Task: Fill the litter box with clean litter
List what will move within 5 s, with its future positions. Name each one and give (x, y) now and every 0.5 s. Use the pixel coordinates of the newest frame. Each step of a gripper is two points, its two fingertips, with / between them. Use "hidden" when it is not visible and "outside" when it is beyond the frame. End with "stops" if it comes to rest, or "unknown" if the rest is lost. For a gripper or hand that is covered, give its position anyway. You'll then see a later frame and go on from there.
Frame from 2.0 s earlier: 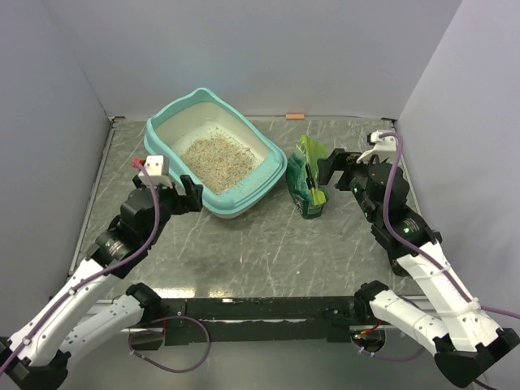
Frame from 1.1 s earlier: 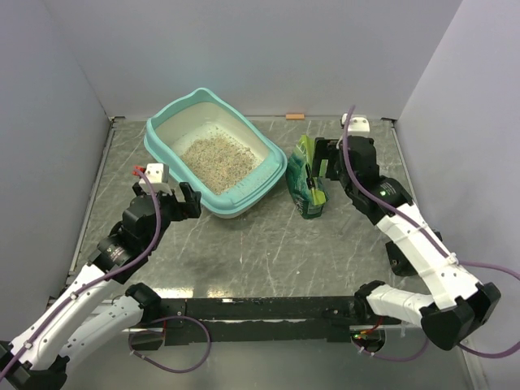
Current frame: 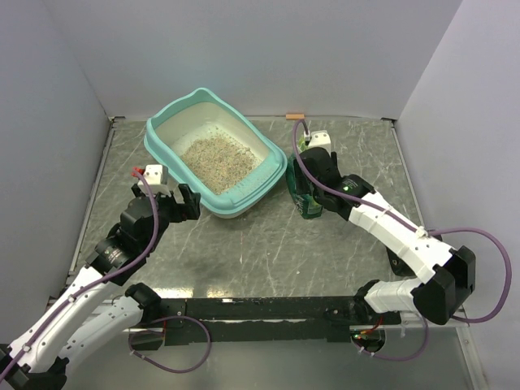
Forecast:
black bag clip: hidden hidden hidden hidden (316, 243) (313, 255) (314, 262) stops
robot's right gripper: (303, 181)/(324, 178) (313, 182)/(313, 182) (316, 184)/(317, 184) (322, 205)/(324, 204) (316, 242)/(319, 242) (314, 251)/(317, 251) (308, 252)/(327, 250) (304, 182)/(329, 182) (302, 171)/(323, 169) (313, 171)/(313, 171) (312, 175)/(312, 175)

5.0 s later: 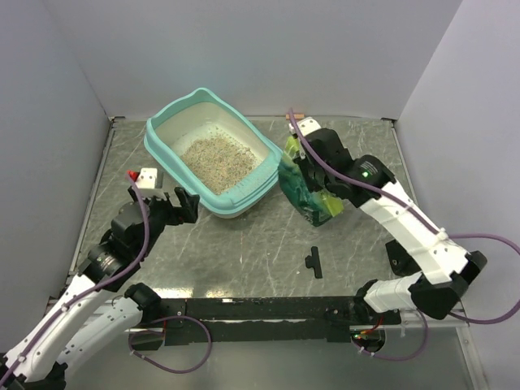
green litter bag: (310, 182) (275, 229) (254, 232) (248, 234) (242, 236) (239, 237) (239, 237) (239, 234) (245, 234) (247, 237) (248, 239)
robot's left gripper: (168, 194)/(198, 196) (152, 192)/(183, 191) (150, 192)/(181, 190) (167, 194)/(197, 195) (197, 192)/(224, 194) (204, 211)/(228, 208) (215, 223)/(235, 222) (219, 224)/(235, 230) (219, 223)/(229, 230) (226, 221)/(226, 221) (221, 226)/(221, 226)
robot's right gripper: (311, 175)/(311, 175) (280, 221)/(280, 221) (253, 228)/(253, 228) (224, 228)/(233, 205) (257, 229)/(271, 201) (268, 243)/(281, 217) (268, 244)/(281, 218) (265, 243)/(279, 218) (259, 227)/(274, 204) (262, 212)/(278, 190) (259, 202)/(271, 185)

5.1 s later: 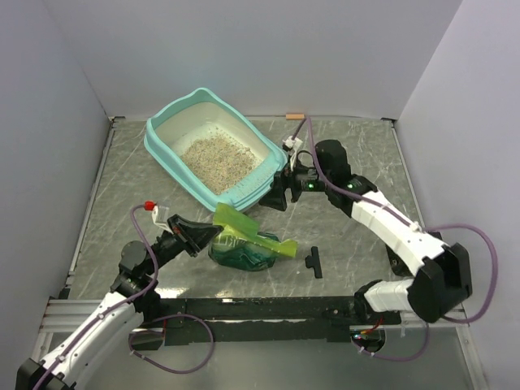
green litter bag: (248, 240) (248, 239) (248, 238) (248, 238) (244, 236) (237, 235) (234, 238) (234, 242) stops
robot's left gripper: (221, 226)/(221, 226) (223, 228)/(223, 228) (224, 229)/(224, 229) (222, 227)/(223, 228) (179, 188)/(201, 193) (168, 200)/(194, 199) (163, 205)/(190, 203) stops
robot's right gripper: (259, 201)/(270, 186) (248, 206)/(254, 199) (237, 219)/(239, 211) (238, 220)/(238, 220) (234, 216)/(234, 216) (214, 211)/(214, 211) (209, 218)/(209, 218) (210, 231)/(210, 231) (234, 211)/(250, 187) (260, 233)/(273, 204) (257, 242)/(267, 214)

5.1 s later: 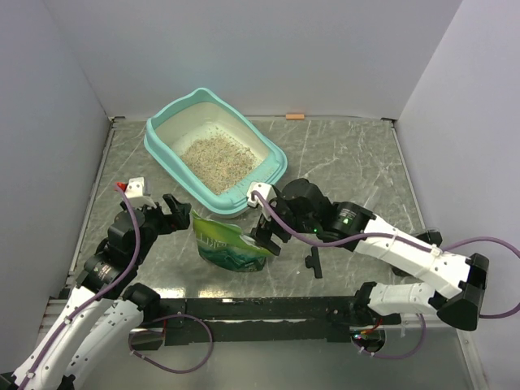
green litter bag: (234, 243) (235, 240) (240, 237) (246, 238) stops
robot's right gripper: (256, 242)/(267, 214) (250, 245)/(258, 220) (258, 216)/(258, 216) (257, 216)/(265, 205) (278, 202)/(281, 197) (277, 215)/(277, 215) (268, 222)/(268, 222) (258, 235)/(264, 223) (256, 247)/(266, 220) (262, 200)/(283, 176) (262, 142)/(283, 134)

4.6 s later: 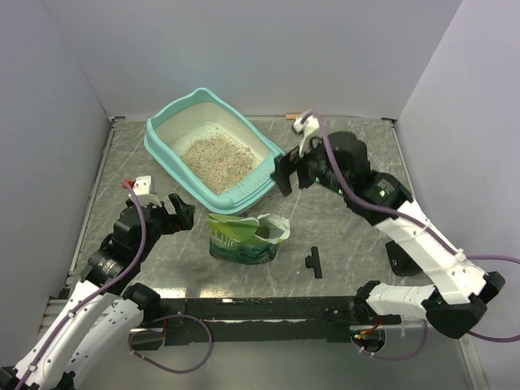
teal litter box: (215, 153) (215, 153) (215, 153) (216, 152) (223, 150) (254, 148) (300, 148) stops
robot's right gripper: (272, 175)/(297, 156) (256, 149)/(274, 142) (249, 140)/(270, 132) (260, 147)/(278, 142) (269, 148)/(274, 146) (303, 160)/(310, 159) (339, 175)/(347, 177) (334, 159)/(361, 167) (325, 184)/(350, 194) (335, 215)/(357, 230) (336, 225)/(358, 240)

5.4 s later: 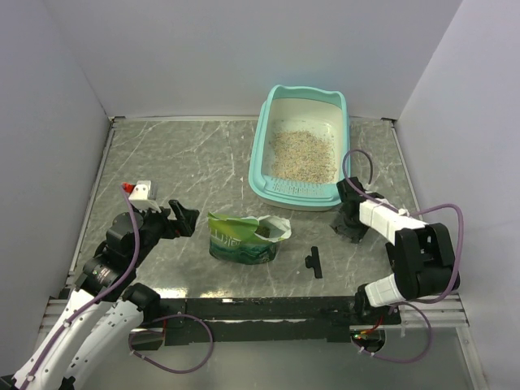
clear plastic scoop: (363, 206) (360, 192) (331, 162) (256, 185) (225, 216) (218, 230) (223, 236) (223, 234) (223, 221) (228, 215) (232, 210)
robot's left gripper: (170, 210)/(197, 211) (171, 210)/(197, 211) (168, 207)/(195, 208) (163, 189)/(190, 195) (180, 201)/(201, 210) (187, 212)/(200, 223) (199, 224)/(199, 224) (190, 224)/(190, 224) (190, 213)/(191, 213) (196, 207)/(196, 207) (198, 204)/(199, 204)
robot's right gripper: (339, 231)/(353, 240) (347, 226)/(353, 230) (328, 194)/(337, 195) (287, 221)/(294, 213) (278, 241)/(282, 231) (268, 250)/(272, 239) (267, 253)/(270, 242) (263, 238)/(283, 206) (242, 208)/(258, 186) (252, 210)/(258, 195) (258, 216)/(260, 202)

